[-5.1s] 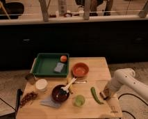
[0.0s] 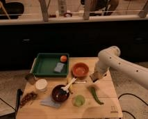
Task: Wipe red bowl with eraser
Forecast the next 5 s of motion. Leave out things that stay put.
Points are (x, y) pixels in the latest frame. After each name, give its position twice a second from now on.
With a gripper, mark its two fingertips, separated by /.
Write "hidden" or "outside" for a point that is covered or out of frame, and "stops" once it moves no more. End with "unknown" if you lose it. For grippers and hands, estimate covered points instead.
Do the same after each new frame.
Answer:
small block eraser: (93, 78) (91, 77) (90, 75) (88, 74) (86, 72) (84, 71) (83, 69) (83, 68) (83, 68) (81, 68) (79, 67)
robot's right gripper: (97, 76)/(96, 75) (92, 72)/(92, 71) (90, 71)/(90, 70) (88, 70)/(88, 69) (86, 69)/(86, 68) (86, 68)/(85, 68) (85, 67)/(85, 67) (86, 66)/(85, 66) (85, 66)/(85, 65) (85, 66)/(84, 65) (81, 65)/(81, 65)

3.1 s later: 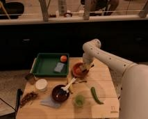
small block eraser: (82, 69) (83, 68) (83, 68) (80, 67) (78, 68) (79, 71) (83, 69) (80, 67) (78, 69) (79, 69) (80, 68)
robot's right gripper: (85, 67)/(85, 66) (85, 66)/(85, 66) (85, 66)/(85, 65) (84, 65)/(84, 65) (80, 66)/(79, 65) (80, 70)/(80, 70) (87, 68)/(86, 68) (83, 65)/(82, 65) (80, 68)/(79, 67) (83, 71)/(82, 70) (86, 66)/(86, 66)

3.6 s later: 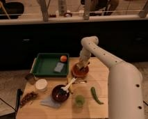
small block eraser: (80, 67) (78, 70) (79, 69) (80, 68) (77, 70) (77, 72) (78, 71) (76, 69) (78, 72) (80, 70) (78, 69)
robot's right gripper: (82, 65)/(81, 65) (80, 69)/(80, 69) (85, 70)/(84, 69) (85, 66)/(85, 66) (77, 68)/(77, 67) (79, 71)/(79, 71) (83, 69)/(83, 69) (78, 68)/(77, 67) (78, 71)/(77, 70) (84, 69)/(83, 68) (80, 66)/(79, 66)

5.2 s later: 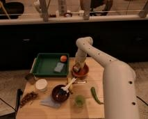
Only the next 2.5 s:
small block eraser: (76, 69) (77, 68) (78, 68) (78, 67) (79, 69) (80, 70)
robot's right gripper: (78, 67)/(77, 67) (79, 72)/(79, 71) (84, 68)/(83, 68) (79, 66)/(78, 65) (77, 69)/(77, 68) (84, 68)/(83, 67)

